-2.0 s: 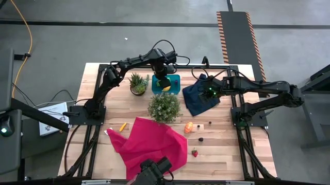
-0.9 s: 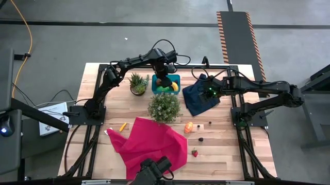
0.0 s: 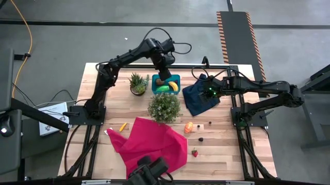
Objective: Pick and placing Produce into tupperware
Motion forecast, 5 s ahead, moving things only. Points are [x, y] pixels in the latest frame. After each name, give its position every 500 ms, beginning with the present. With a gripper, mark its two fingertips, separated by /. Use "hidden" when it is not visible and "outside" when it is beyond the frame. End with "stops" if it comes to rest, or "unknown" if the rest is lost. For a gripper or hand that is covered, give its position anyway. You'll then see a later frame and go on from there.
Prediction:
robot's left gripper: [163, 72]/[165, 76] [159, 63]/[161, 67] [144, 54]/[146, 57] [131, 61]/[132, 62] [125, 85]/[125, 86] [128, 96]/[128, 97] [127, 99]/[127, 99] [125, 100]/[125, 101] [126, 105]/[126, 106] [126, 107]/[126, 107] [125, 111]/[125, 112]
robot's right gripper: [202, 94]/[207, 91] [202, 94]/[207, 91] [201, 94]/[206, 91] [200, 94]/[205, 91] [200, 94]/[206, 91] [200, 94]/[205, 91] [200, 109]/[205, 106] [200, 120]/[205, 117] [197, 122]/[202, 121] [198, 126]/[204, 126] [191, 126]/[198, 127]

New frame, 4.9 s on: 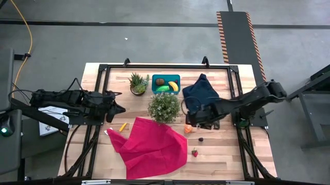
orange toy fruit: [189, 127] [189, 127] [189, 127] [189, 127] [189, 127] [188, 128] [188, 128] [190, 130] [192, 132] [195, 132] [199, 128]
robot's right gripper: [193, 126]/[200, 128] [186, 126]/[193, 129] [187, 123]/[194, 126] [186, 123]/[194, 127] [186, 122]/[194, 126] [185, 124]/[192, 128] [185, 127]/[193, 131] [186, 127]/[192, 130] [189, 131]/[195, 133] [191, 131]/[197, 134] [194, 127]/[201, 129]

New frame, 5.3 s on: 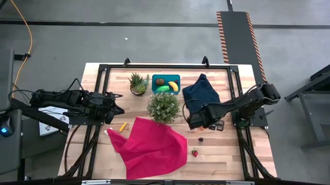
orange toy fruit: [203, 126] [210, 119] [220, 105] [220, 94] [220, 82] [214, 77] [208, 72] [201, 65] [192, 60] [184, 65] [177, 71]
robot's left gripper: [124, 111]/[125, 112] [125, 109]/[125, 110] [125, 105]/[125, 105] [125, 106]/[125, 106] [127, 104]/[127, 104] stops
robot's right gripper: [201, 124]/[207, 126] [209, 116]/[216, 117] [216, 104]/[223, 103] [221, 95]/[226, 92] [219, 84]/[224, 81] [213, 80]/[218, 77] [208, 78]/[212, 75] [202, 69]/[205, 65] [191, 63]/[194, 58] [182, 72]/[184, 68] [175, 78]/[176, 74]

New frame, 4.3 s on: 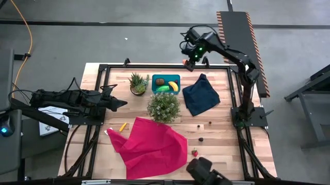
orange toy fruit: [186, 63] [180, 69] [173, 74] [171, 77] [170, 78] [169, 80] [169, 81] [169, 81] [169, 83] stops
robot's right gripper: [186, 68]/[188, 64] [177, 77]/[179, 72] [173, 79]/[175, 74] [169, 79]/[171, 74] [169, 82]/[171, 78] [169, 84]/[170, 79] [169, 84]/[171, 80] [169, 85]/[171, 81] [169, 85]/[171, 81] [169, 85]/[172, 80] [168, 78]/[171, 73]

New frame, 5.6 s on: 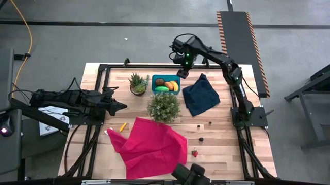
robot's left gripper: [127, 106]/[127, 106] [127, 106]/[127, 106] [127, 105]/[127, 106] [128, 108]/[128, 108] [133, 122]/[133, 122] [126, 127]/[126, 127] [119, 133]/[120, 133] [112, 128]/[113, 129] [112, 127]/[113, 127] [113, 127]/[114, 128] [113, 127]/[116, 128]
robot's right gripper: [183, 78]/[186, 73] [192, 80]/[195, 75] [206, 90]/[210, 86] [207, 93]/[211, 88] [207, 95]/[211, 90] [206, 94]/[210, 89] [205, 93]/[209, 88] [203, 92]/[207, 87] stops

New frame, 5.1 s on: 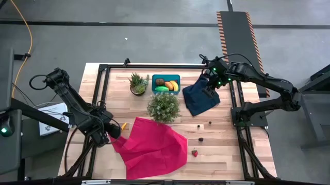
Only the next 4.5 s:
robot's left gripper: [113, 127]/[116, 128] [116, 123]/[120, 125] [121, 121]/[124, 123] [120, 124]/[123, 127] [122, 126]/[125, 129] [122, 127]/[124, 129] [123, 128]/[123, 128] [125, 129]/[125, 129] [127, 131]/[127, 132] [128, 130]/[129, 130]

